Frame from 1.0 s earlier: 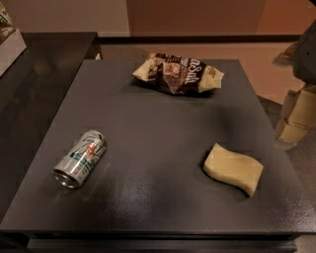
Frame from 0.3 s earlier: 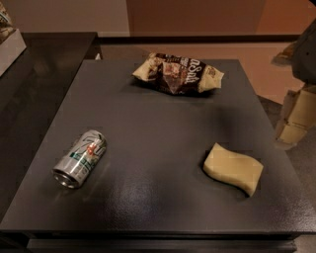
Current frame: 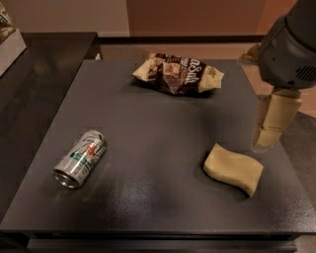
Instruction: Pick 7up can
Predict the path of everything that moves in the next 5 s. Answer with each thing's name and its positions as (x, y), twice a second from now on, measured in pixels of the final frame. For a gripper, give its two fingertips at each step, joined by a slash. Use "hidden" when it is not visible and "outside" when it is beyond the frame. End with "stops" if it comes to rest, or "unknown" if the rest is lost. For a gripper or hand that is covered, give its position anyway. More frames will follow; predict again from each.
silver 7up can: (80, 159) (80, 159) (80, 159) (80, 159) (80, 159) (80, 159) (80, 159) (80, 159) (82, 161) (81, 156) (76, 144)
robot gripper: (260, 149)/(241, 61) (221, 158)/(185, 71) (181, 169)/(130, 86) (150, 175)/(90, 102) (134, 179)/(66, 117) (125, 182)/(53, 131) (121, 185)/(48, 143) (116, 186)/(50, 153) (98, 180)/(64, 161) (93, 173)/(65, 155) (87, 162)/(58, 145)

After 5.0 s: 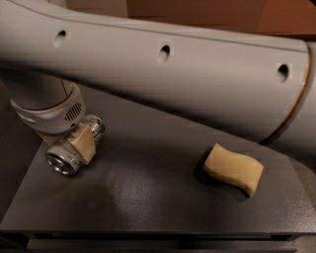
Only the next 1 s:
silver 7up can: (76, 144) (70, 117) (65, 90)
robot gripper: (87, 162)/(58, 145) (82, 136)/(52, 118) (78, 110)/(46, 91)

